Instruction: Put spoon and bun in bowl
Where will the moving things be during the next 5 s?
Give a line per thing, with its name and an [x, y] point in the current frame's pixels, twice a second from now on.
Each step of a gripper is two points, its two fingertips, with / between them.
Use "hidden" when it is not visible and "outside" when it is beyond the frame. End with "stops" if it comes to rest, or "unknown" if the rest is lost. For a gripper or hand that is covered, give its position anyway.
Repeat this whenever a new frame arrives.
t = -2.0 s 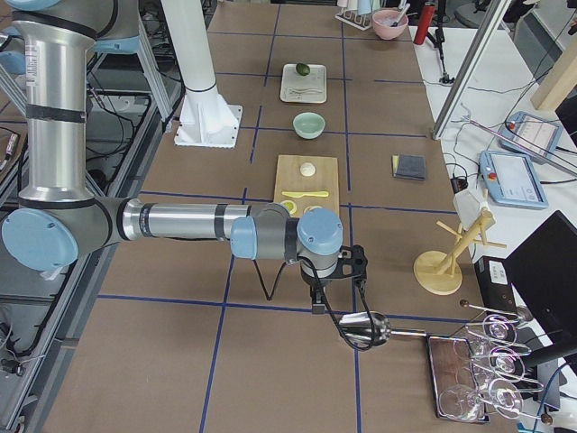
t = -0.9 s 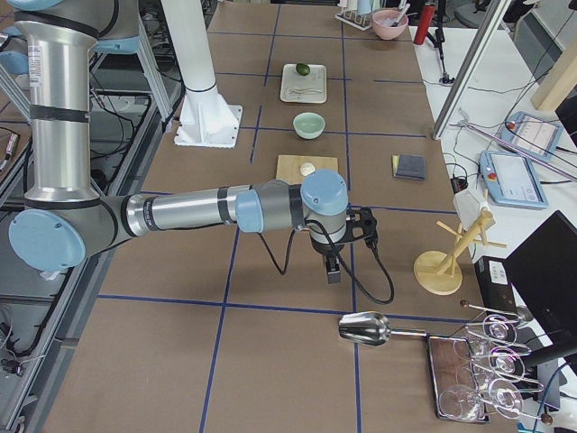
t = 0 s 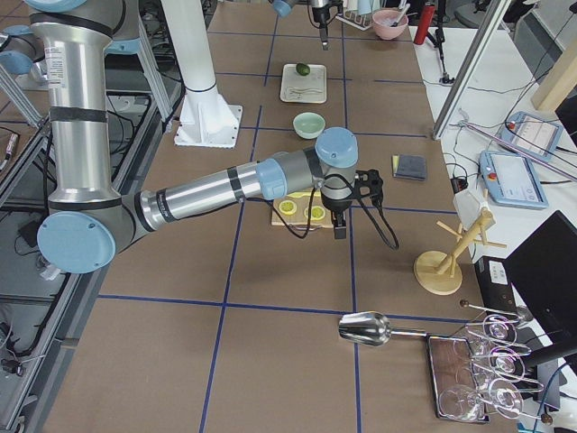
robot's left gripper: [324, 46]/[324, 52] [317, 71]/[318, 79] [314, 83]/[315, 90] [310, 87]/[311, 94] [308, 91]/[309, 94] [308, 87]/[308, 89] [315, 83]/[315, 85] [322, 93]/[323, 93] [327, 105]/[328, 105] [326, 108]/[327, 109] [326, 110]/[328, 110]
robot's right gripper: [335, 204]/[339, 233] [335, 170]/[335, 196] [335, 152]/[334, 176] [334, 144]/[332, 167] [333, 143]/[331, 166] [332, 140]/[331, 162] [328, 135]/[326, 155] [326, 140]/[325, 158] [317, 149]/[316, 166] [311, 158]/[310, 174] [309, 164]/[308, 177]

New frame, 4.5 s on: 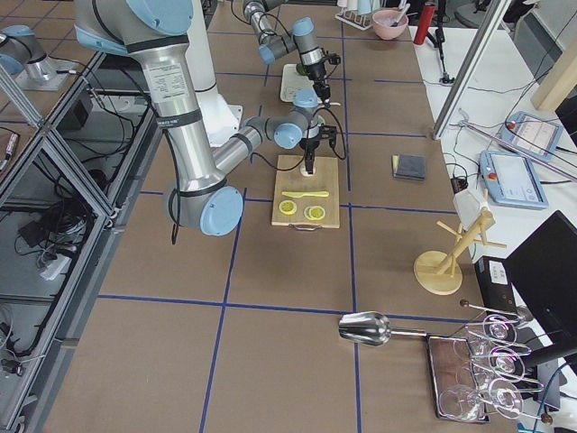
white bun: [307, 169] [307, 168] [307, 167] [311, 158] [312, 142] [313, 123] [312, 115] [310, 121] [309, 129] stops
robot's left gripper: [326, 108]/[327, 108] [326, 110]/[327, 110] [326, 113]/[327, 113] [322, 111]/[327, 113] [327, 89]/[332, 93] [341, 60]/[342, 69] [354, 37]/[352, 48] [361, 21]/[357, 33] [365, 11]/[360, 23] [364, 8]/[359, 20] outside/[354, 9]
robot's right gripper: [311, 157]/[310, 174] [309, 164]/[308, 177] [309, 165]/[308, 170] [311, 158]/[310, 162] [321, 136]/[321, 139] [321, 118]/[321, 121] [312, 112]/[312, 115] [312, 104]/[311, 119] [312, 103]/[311, 119] [315, 101]/[314, 118] [330, 110]/[330, 129]

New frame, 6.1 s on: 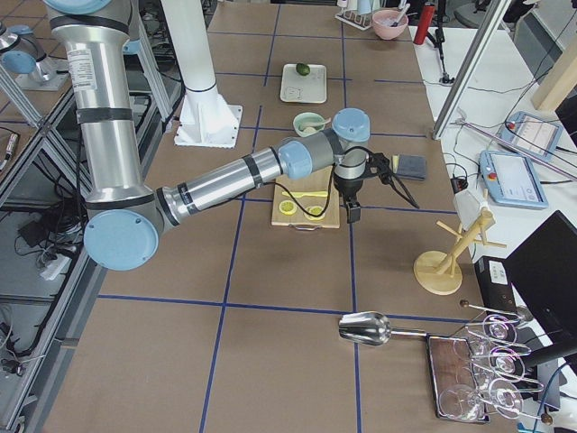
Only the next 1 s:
robot's right gripper: [342, 198]/[350, 222] [330, 240]/[338, 268] [319, 255]/[323, 285]

